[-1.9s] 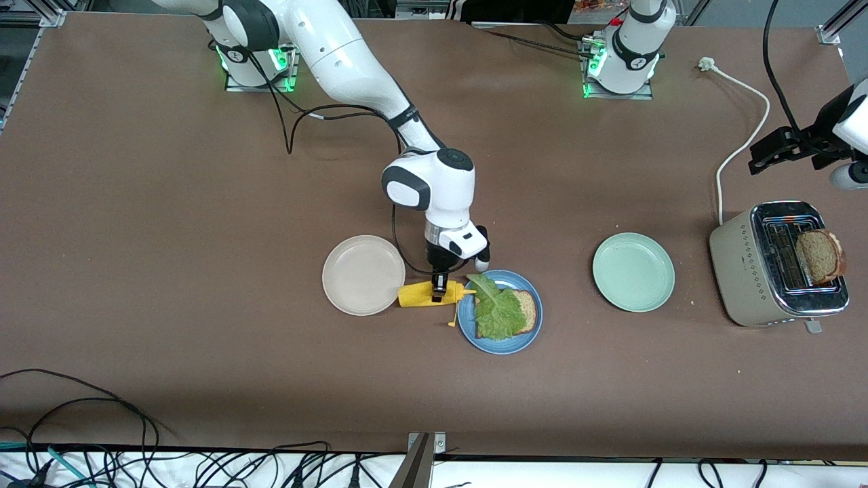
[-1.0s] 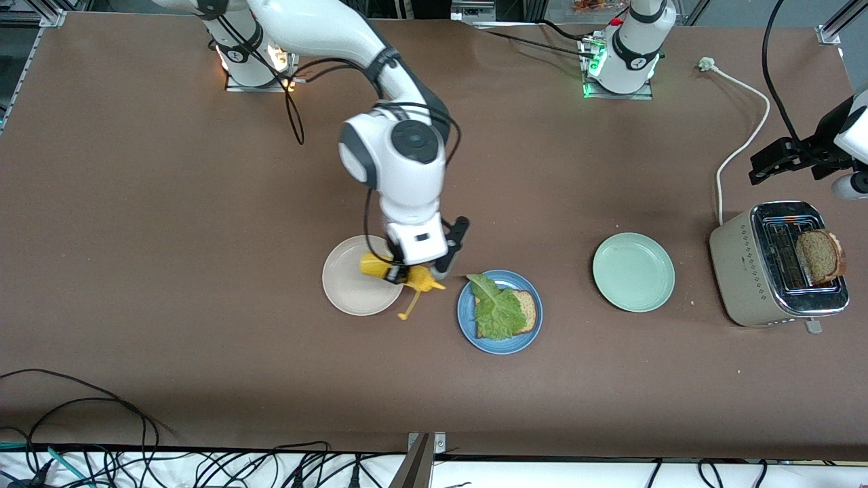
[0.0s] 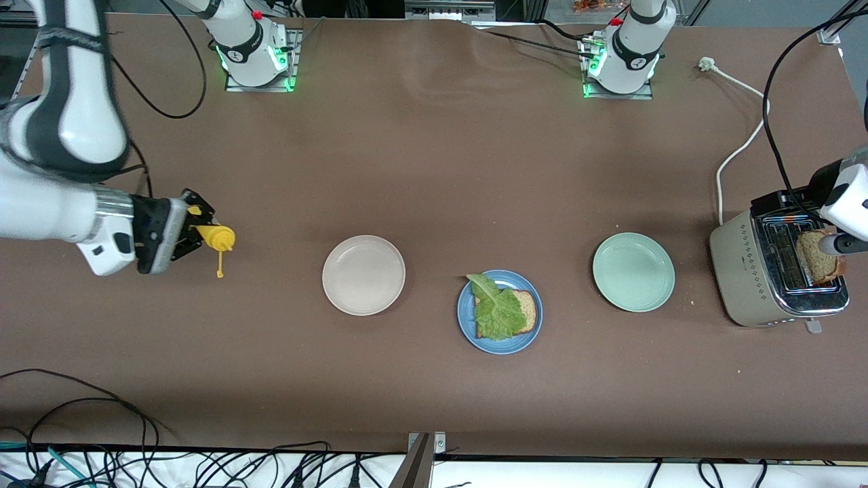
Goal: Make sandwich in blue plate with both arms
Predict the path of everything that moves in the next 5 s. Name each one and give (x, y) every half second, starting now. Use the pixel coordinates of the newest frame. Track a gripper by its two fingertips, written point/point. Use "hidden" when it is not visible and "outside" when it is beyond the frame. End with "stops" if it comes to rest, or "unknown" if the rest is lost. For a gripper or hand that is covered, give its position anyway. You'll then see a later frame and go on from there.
yellow mustard bottle: (210, 236) (214, 232) (218, 229) (222, 225) stops
brown bread slice: (821, 256) (821, 256) (821, 256) (821, 256) (821, 256) (821, 256) (826, 255) (843, 231) (844, 221) (786, 232) (695, 238)
robot's left gripper: (754, 212)/(807, 205) (778, 222)/(830, 216) (824, 227)/outside (815, 244)/(862, 239) (815, 250)/(859, 245) (823, 249)/(838, 248) (832, 250)/(839, 249) outside outside (813, 216)/(819, 217) (720, 221)/(724, 222)
robot's right gripper: (223, 231)/(224, 229) (214, 229)/(214, 226) (230, 230)/(230, 227) (233, 223)/(233, 220) (236, 222)/(235, 220) (236, 229)/(233, 213) (220, 243)/(216, 208) (169, 242)/(164, 205) (114, 254)/(115, 216) (98, 244)/(114, 213) (118, 222)/(154, 205)

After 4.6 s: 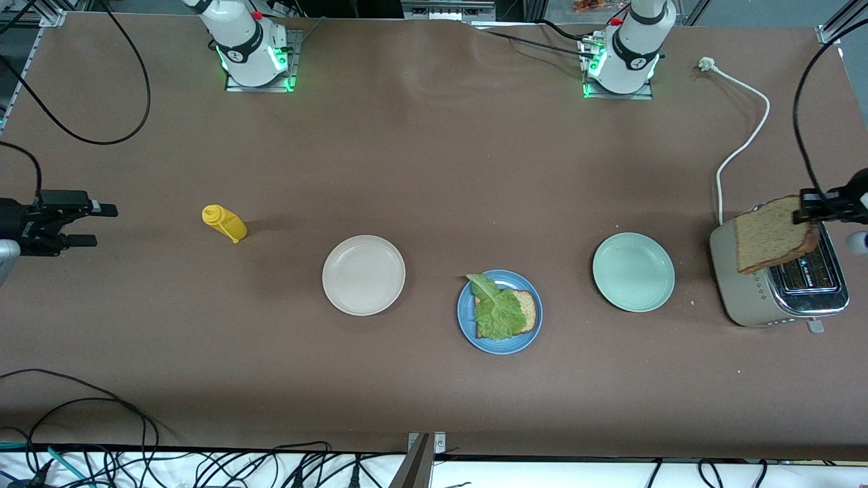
brown bread slice: (774, 235) (679, 239) (575, 258) (519, 272) (507, 283) (499, 292) stops
robot's left gripper: (796, 218)/(801, 218) (699, 224)/(704, 224) (592, 247)/(595, 247) (528, 265)/(531, 265) (519, 276)/(522, 276) (512, 286)/(515, 285) (512, 295)/(516, 295) (514, 300)/(533, 299) (522, 307)/(549, 304) (578, 291)/(610, 292) (657, 250)/(699, 254)
robot's right gripper: (100, 240)/(118, 212) (122, 218)/(161, 203) (121, 215)/(166, 204) (106, 212)/(156, 203) (105, 213)/(155, 204) (99, 208)/(148, 202) (113, 209)/(161, 205) stops

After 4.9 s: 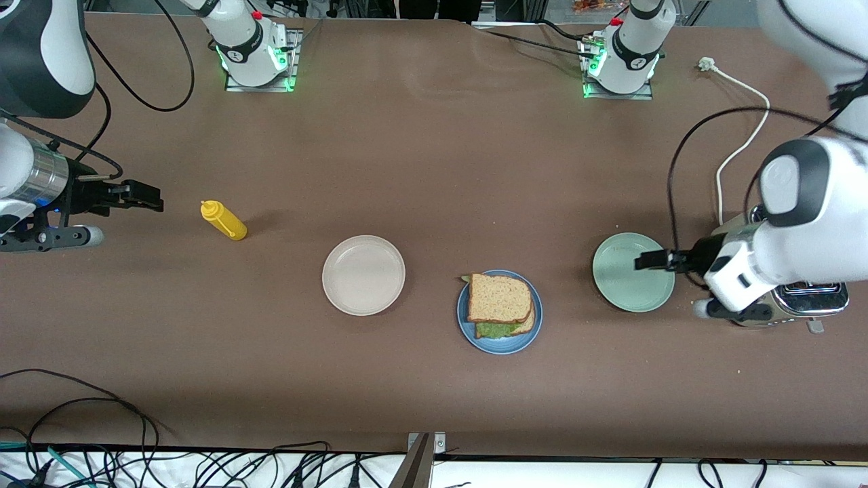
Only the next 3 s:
robot's left gripper: (636, 263)/(674, 267) (700, 193)/(753, 200) (711, 147)/(767, 151) (718, 149)/(773, 150) (716, 147)/(772, 149) (730, 146)/(787, 146) (724, 142)/(781, 143)

